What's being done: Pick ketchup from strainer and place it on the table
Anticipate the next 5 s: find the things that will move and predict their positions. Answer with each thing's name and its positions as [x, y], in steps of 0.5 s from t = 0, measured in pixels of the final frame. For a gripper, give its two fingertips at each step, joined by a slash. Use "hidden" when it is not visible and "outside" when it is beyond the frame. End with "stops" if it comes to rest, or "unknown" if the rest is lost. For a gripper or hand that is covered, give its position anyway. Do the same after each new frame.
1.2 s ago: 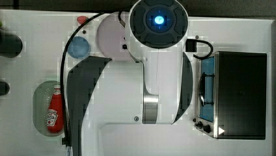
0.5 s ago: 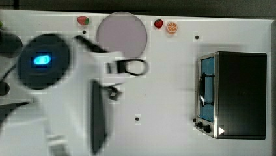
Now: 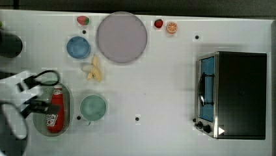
red ketchup bottle: [56, 110] [56, 110] [56, 110] [56, 110] [55, 110] [53, 110] [53, 108] [52, 92] hidden hidden hidden
gripper: [54, 107]/[27, 102] [35, 118]/[11, 119] [55, 116]/[33, 115] [64, 116]/[45, 114] [64, 111]/[47, 108] [59, 112]/[46, 110] [55, 110]/[40, 108] [61, 90]/[44, 86] [137, 75]/[122, 69] [161, 88]/[148, 81] [149, 93]/[137, 87]

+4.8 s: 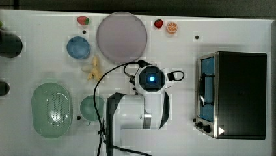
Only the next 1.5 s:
gripper: [152, 91]/[140, 85] [151, 98]/[135, 91] [154, 86]/[135, 76] [156, 74]/[133, 54]

